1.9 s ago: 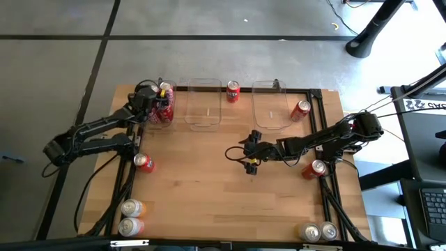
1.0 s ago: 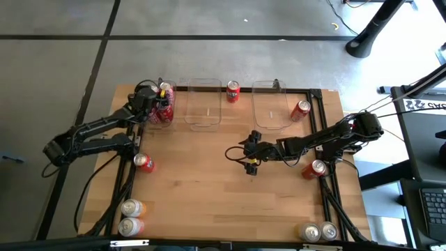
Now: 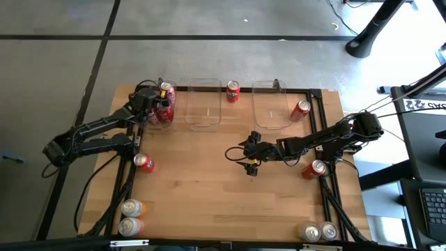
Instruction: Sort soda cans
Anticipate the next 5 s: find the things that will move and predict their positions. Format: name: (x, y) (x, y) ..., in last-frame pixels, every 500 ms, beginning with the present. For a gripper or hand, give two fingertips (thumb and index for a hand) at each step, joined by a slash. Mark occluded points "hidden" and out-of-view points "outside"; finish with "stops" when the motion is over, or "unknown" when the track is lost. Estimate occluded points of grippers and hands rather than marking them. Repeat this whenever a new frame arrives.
red soda can: (233, 92) (233, 92) (233, 92) (233, 92) (233, 92) (233, 92) (233, 92) (232, 90) (226, 81) (215, 82) (214, 88)
robot's left gripper: (148, 93)/(164, 94) (148, 87)/(164, 89) (176, 91)/(183, 104) (184, 102)/(187, 117) (185, 107)/(188, 123) stops
robot's right gripper: (236, 162)/(238, 145) (236, 162)/(239, 145) (235, 162)/(239, 145) (232, 140)/(239, 124) (235, 93)/(246, 82) (228, 86)/(237, 77) (227, 91)/(236, 83) (229, 89)/(236, 82) (220, 79)/(228, 71) (211, 82)/(218, 73) (210, 87)/(217, 79)

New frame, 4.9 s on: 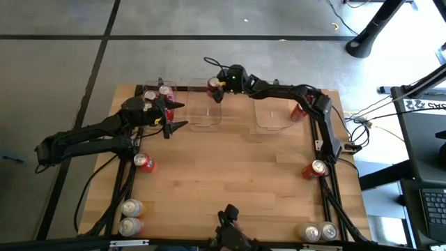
red soda can: (300, 111) (300, 111) (300, 111) (300, 111) (300, 111) (300, 111) (300, 111) (300, 111) (300, 111) (301, 110) (302, 102)
human hand: (224, 231)/(233, 222) (224, 230)/(235, 222) (223, 230)/(236, 220) (228, 234)/(243, 224) outside outside outside outside outside outside outside
robot's right gripper: (210, 87)/(216, 78) (210, 90)/(217, 82) (210, 91)/(218, 81) (212, 86)/(221, 76) (241, 88)/(252, 76) (281, 91)/(297, 83) (296, 102)/(312, 96) (296, 108)/(312, 103) (295, 112)/(310, 107) (297, 111)/(309, 106) (300, 105)/(313, 100)

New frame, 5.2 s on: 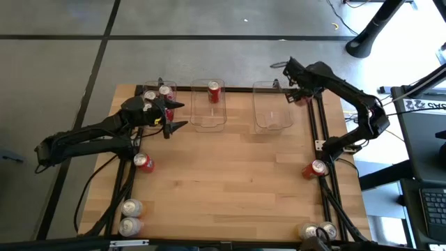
red soda can: (303, 96) (281, 73) (236, 79) (212, 94) (207, 99) (207, 103) (206, 107) (206, 105) stops
robot's left gripper: (185, 106)/(188, 122) (185, 106)/(188, 122) (185, 106)/(188, 122) (185, 106)/(188, 122) (185, 106)/(188, 122) (185, 98)/(194, 111) (188, 95)/(196, 105) (191, 99)/(198, 108) (185, 94)/(192, 103) stops
robot's right gripper: (300, 96)/(313, 92) (282, 73)/(295, 70) (239, 83)/(249, 74) (214, 98)/(221, 88) (211, 103)/(217, 93) (213, 106)/(218, 95) (211, 109)/(215, 98) (204, 105)/(209, 93) (205, 104)/(211, 94) (201, 101)/(206, 91) (200, 101)/(206, 88)

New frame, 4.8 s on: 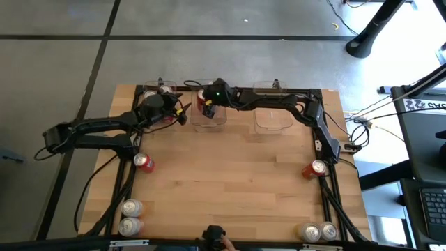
red soda can: (314, 169) (314, 169) (314, 169) (314, 169) (314, 169) (314, 169) (315, 169) (318, 171) (314, 170) (303, 169) (276, 167)
robot's left gripper: (183, 95)/(191, 104) (183, 95)/(191, 104) (183, 95)/(191, 104) (183, 96)/(191, 105) (184, 97)/(192, 106) (184, 97)/(192, 106) (185, 96)/(192, 105) (185, 96)/(192, 105) (186, 97)/(193, 107) (189, 101)/(195, 111) (195, 109)/(199, 120)
robot's right gripper: (201, 102)/(207, 90) (200, 101)/(207, 88) (215, 110)/(220, 94) (261, 136)/(270, 121) (286, 158)/(296, 145) (300, 167)/(307, 153) (313, 176)/(319, 160) (318, 177)/(324, 164) (318, 176)/(322, 164) (303, 175)/(309, 163) (281, 171)/(287, 160)

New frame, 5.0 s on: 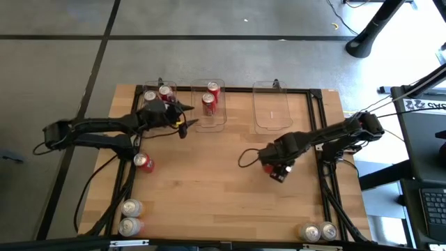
red soda can: (276, 167) (247, 162) (238, 158) stops
robot's left gripper: (195, 109)/(199, 120) (209, 132)/(209, 143) (222, 145)/(222, 156) (232, 149)/(232, 161) (236, 152)/(236, 163) (233, 152)/(233, 163) (229, 152)/(229, 163) (227, 152)/(227, 164) (215, 143)/(216, 156) (207, 138)/(208, 151) (206, 139)/(207, 151)
robot's right gripper: (281, 171)/(287, 160) (253, 166)/(258, 154) (246, 163)/(250, 151) (246, 162)/(251, 150) (243, 161)/(247, 149) (239, 160)/(243, 147) (240, 166)/(243, 150) (247, 162)/(251, 145) (247, 155)/(252, 140) (244, 158)/(248, 141) (238, 163)/(242, 146)

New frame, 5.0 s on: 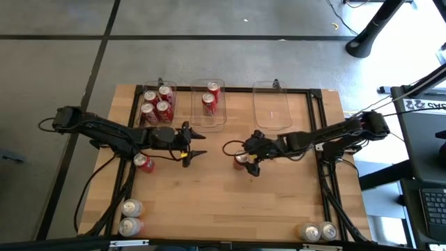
red soda can: (240, 160) (241, 159) (241, 157) (237, 152) (230, 145) (225, 103) (220, 108) stops
robot's left gripper: (206, 139)/(207, 151) (206, 139)/(207, 151) (206, 139)/(207, 151) (206, 139)/(207, 152) (199, 130)/(200, 143) (192, 124)/(195, 137) stops
robot's right gripper: (238, 163)/(242, 146) (237, 164)/(240, 148) (237, 164)/(240, 148) (235, 164)/(237, 151) (223, 150)/(226, 136) (216, 103)/(222, 92) (213, 109)/(218, 100) (214, 114)/(218, 104) (214, 114)/(219, 104) stops

